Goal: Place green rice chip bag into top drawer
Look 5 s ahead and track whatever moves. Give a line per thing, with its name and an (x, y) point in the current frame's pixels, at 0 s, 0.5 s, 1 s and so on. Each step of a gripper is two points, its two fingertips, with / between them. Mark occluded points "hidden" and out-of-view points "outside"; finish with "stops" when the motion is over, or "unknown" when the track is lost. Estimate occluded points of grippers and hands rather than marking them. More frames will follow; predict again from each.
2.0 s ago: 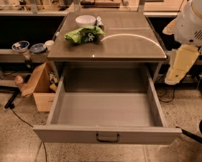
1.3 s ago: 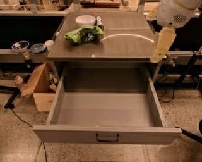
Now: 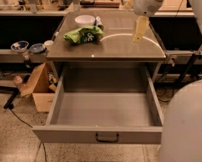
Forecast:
robot gripper with yellow fingers: (124, 6)/(135, 43) (116, 7)/(128, 42) (108, 8)/(120, 42) (100, 10)/(112, 43) (92, 11)/(104, 43) (91, 13)/(102, 45) (89, 14)/(100, 46) (86, 14)/(98, 46) (86, 16)/(95, 44) (87, 22)/(92, 36) (88, 25)/(90, 34)

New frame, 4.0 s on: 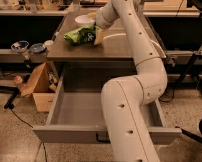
green rice chip bag: (83, 35) (82, 35) (81, 35) (83, 36) (85, 37) (95, 33) (98, 32) (98, 33) (106, 36) (117, 37) (126, 38)
robot gripper with yellow fingers: (86, 16)/(95, 44) (87, 22)/(92, 36) (88, 25)/(90, 34) (89, 25)/(91, 33) (92, 25)/(94, 32) (101, 19)/(104, 26) (103, 17)/(106, 24) (103, 19)/(106, 25) (111, 22)/(115, 28) (122, 24)/(127, 30) (132, 25)/(136, 31)

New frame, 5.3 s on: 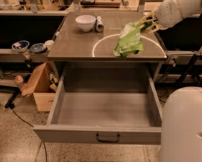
green rice chip bag: (131, 39) (131, 38) (134, 36) (138, 35) (135, 45) (132, 57) (129, 70) (129, 75) (129, 76) (127, 89) (126, 95)
robot gripper with yellow fingers: (137, 25)/(141, 32) (137, 25)/(141, 31) (141, 23)/(145, 30) (148, 22)/(151, 30) (146, 30)/(149, 39) (142, 43)/(145, 52) (137, 59)/(140, 67) (135, 67)/(138, 75) (134, 69)/(138, 77) (132, 78)/(135, 87) (131, 84)/(133, 92)

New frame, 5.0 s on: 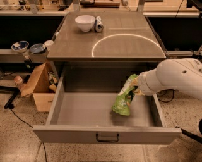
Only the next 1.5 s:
green rice chip bag: (126, 95) (126, 95) (127, 97) (128, 100)

